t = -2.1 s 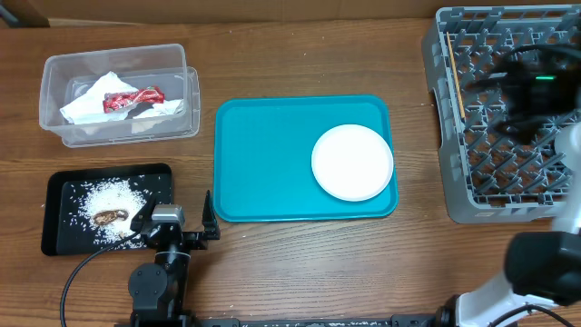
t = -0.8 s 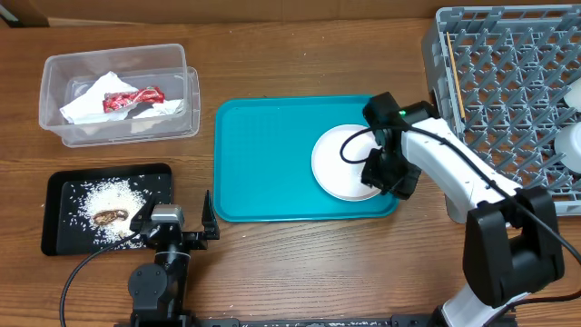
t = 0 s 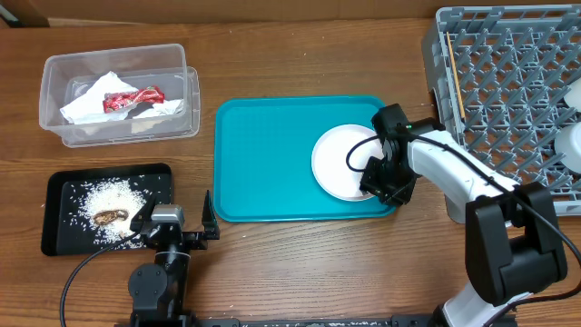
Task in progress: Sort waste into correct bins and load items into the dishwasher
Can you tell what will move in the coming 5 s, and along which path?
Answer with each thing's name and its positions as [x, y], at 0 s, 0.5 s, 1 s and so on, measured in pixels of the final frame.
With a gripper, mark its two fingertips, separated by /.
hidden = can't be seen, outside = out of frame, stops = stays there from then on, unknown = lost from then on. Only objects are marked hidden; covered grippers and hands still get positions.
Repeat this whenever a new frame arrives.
white round plate: [352, 163] [335, 177] [392, 87] [464, 24] [487, 22] [468, 51] [466, 49] [468, 38] stops
robot's right gripper: [367, 195]/[384, 202] [373, 196]/[374, 196] [415, 118]/[415, 118] [541, 27]/[541, 27] [532, 43]/[532, 43] [505, 41]/[512, 44] [485, 27]/[532, 47] [484, 46]/[540, 78] [470, 110]/[523, 139] [451, 178]/[496, 204] [426, 197]/[464, 225]

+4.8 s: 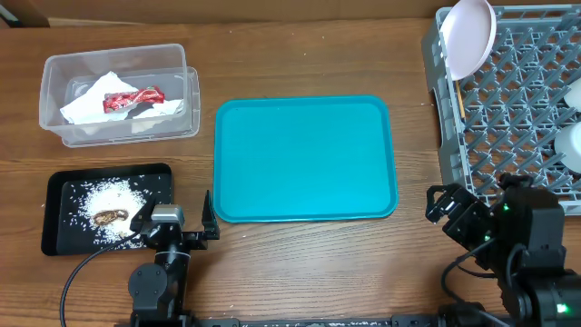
robot's right gripper: [429, 190]/[467, 217] [432, 197]/[473, 224] [425, 177]/[466, 187] [415, 182]/[456, 179] [415, 182]/[459, 174] [418, 184]/[465, 181] [428, 181]/[476, 182] stops

